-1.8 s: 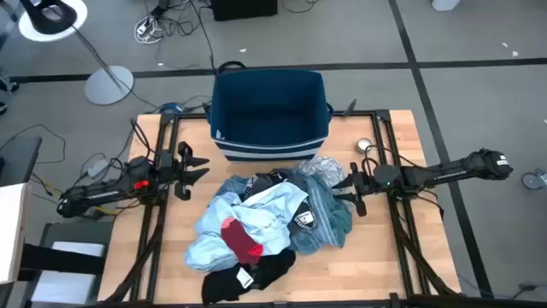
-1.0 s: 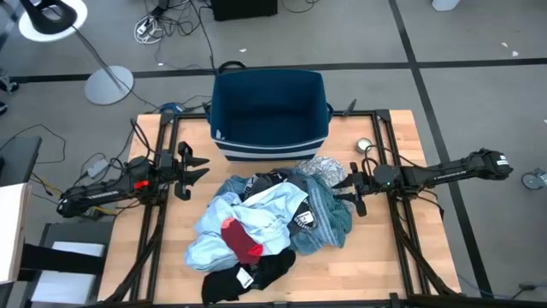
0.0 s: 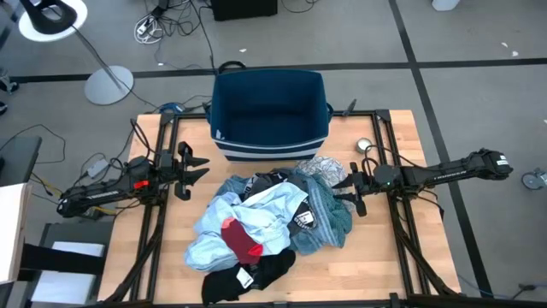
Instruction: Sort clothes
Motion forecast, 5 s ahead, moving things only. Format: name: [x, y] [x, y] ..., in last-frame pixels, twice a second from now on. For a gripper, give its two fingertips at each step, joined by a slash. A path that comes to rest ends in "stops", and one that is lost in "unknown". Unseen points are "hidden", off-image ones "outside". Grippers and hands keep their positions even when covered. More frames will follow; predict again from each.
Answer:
robot's left gripper: [210, 161]/[209, 170] [210, 161]/[209, 170] [210, 161]/[210, 170] [210, 161]/[209, 170] [208, 160]/[208, 168] [198, 154]/[197, 163] [198, 154]/[197, 162] [211, 164]/[211, 171] [219, 179]/[218, 188] [224, 198]/[223, 208] [231, 218]/[230, 227]

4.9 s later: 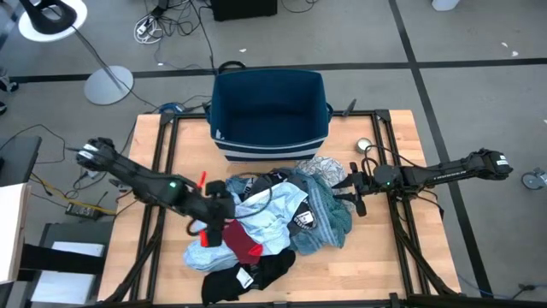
red sock: [241, 242] [247, 202] [253, 162] [256, 146] stops
robot's left gripper: [230, 215]/[230, 224] [232, 226]/[232, 227] [237, 176]/[237, 176] [240, 87]/[240, 88] [235, 82]/[239, 88] [240, 95]/[243, 102] [244, 121]/[245, 128] [245, 137]/[246, 145] [241, 157]/[242, 166] [229, 176]/[230, 184] [216, 180]/[217, 187]
robot's right gripper: [333, 196]/[332, 188] [333, 196]/[332, 188] [333, 196]/[332, 188] [333, 196]/[332, 188] [333, 196]/[332, 188] [333, 196]/[332, 188] [332, 195]/[332, 188] [332, 182]/[332, 173] [343, 161]/[344, 152] [328, 177]/[329, 163] [306, 196]/[305, 180]

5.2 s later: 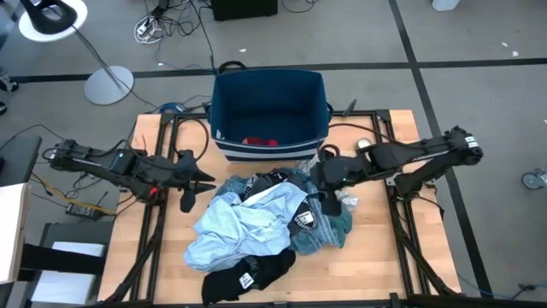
dark gray underwear: [280, 196] [280, 196] [280, 196] [280, 196] [283, 187] [280, 188] [280, 185] [284, 168] [297, 136] [294, 106] [299, 111]
robot's right gripper: [308, 197]/[307, 182] [318, 206]/[319, 192] [311, 212]/[314, 199] [312, 208]/[313, 207] [316, 192]/[316, 192] [309, 198]/[309, 196] [308, 182]/[308, 182] [305, 146]/[305, 146] [303, 89]/[303, 89] [313, 29]/[313, 29] [287, 63]/[287, 63]

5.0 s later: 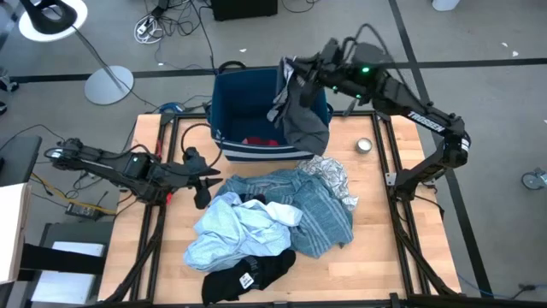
dark gray underwear: [299, 111] [296, 133] [291, 133] stops
light blue shirt: [240, 231] [240, 231] [240, 231] [240, 231] [240, 231] [240, 231] [240, 231] [240, 231] [240, 224] [240, 207] [239, 186]
robot's left gripper: [220, 173]/[223, 179] [221, 172]/[223, 179] [223, 180]/[225, 186] [227, 201]/[228, 208] [227, 215]/[227, 215] [232, 213]/[232, 214] [234, 204]/[234, 212] [231, 208]/[231, 215] [230, 216]/[230, 217] [230, 180]/[230, 180] [222, 112]/[222, 112]
robot's right gripper: [287, 63]/[287, 63] [295, 120]/[296, 118] [306, 124]/[310, 116] [333, 126]/[337, 118] [357, 137]/[360, 129] [352, 157]/[355, 150] [342, 162]/[345, 155] [342, 167]/[345, 159] [342, 169]/[345, 161] [338, 172]/[341, 164] [319, 183]/[321, 174]

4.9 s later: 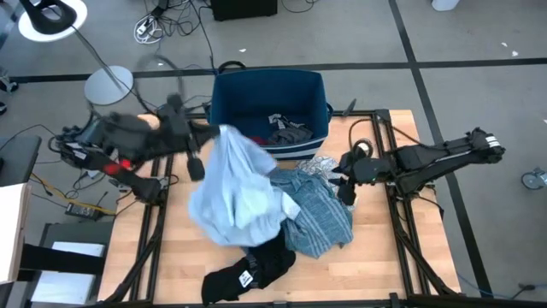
light blue shirt: [239, 193] [240, 158] [237, 152] [246, 144] [256, 138] [264, 136] [266, 148] [266, 154] stops
robot's left gripper: [224, 124]/[224, 124] [219, 93]/[219, 93] [217, 82]/[217, 82] [219, 78]/[219, 78] [216, 69]/[216, 69] [223, 71]/[224, 71] [234, 85]/[239, 91] [225, 119]/[230, 127] [222, 156]/[226, 164] [219, 166]/[223, 171] [230, 166]/[234, 171]
robot's right gripper: [327, 181]/[331, 172] [279, 186]/[281, 175] [256, 188]/[256, 185] [268, 137]/[268, 136] [327, 35]/[327, 35] [297, 80]/[297, 80] [302, 97]/[305, 91] [331, 137]/[333, 128] [328, 171]/[330, 165] [315, 177]/[317, 172] [301, 167]/[303, 163]

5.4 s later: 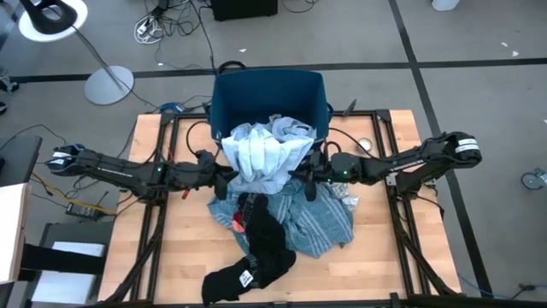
light blue shirt: [266, 154] [269, 157] [271, 129] [270, 123] [270, 130] [273, 134] [275, 136] [274, 136] stops
robot's left gripper: [236, 170]/[239, 173] [243, 162]/[243, 162] [222, 103]/[222, 103] [211, 88]/[211, 88] [227, 103]/[229, 106] [218, 112]/[222, 116] [206, 134]/[208, 138] [212, 162]/[213, 166] [220, 179]/[221, 184] [226, 195]/[227, 200] [228, 202]/[230, 207]
robot's right gripper: [288, 172]/[288, 170] [296, 157]/[296, 157] [304, 98]/[304, 98] [309, 75]/[309, 75] [296, 105]/[298, 102] [322, 107]/[325, 100] [323, 155]/[325, 148] [304, 164]/[306, 159] [285, 150]/[285, 150] [290, 128]/[290, 128] [326, 152]/[326, 152]

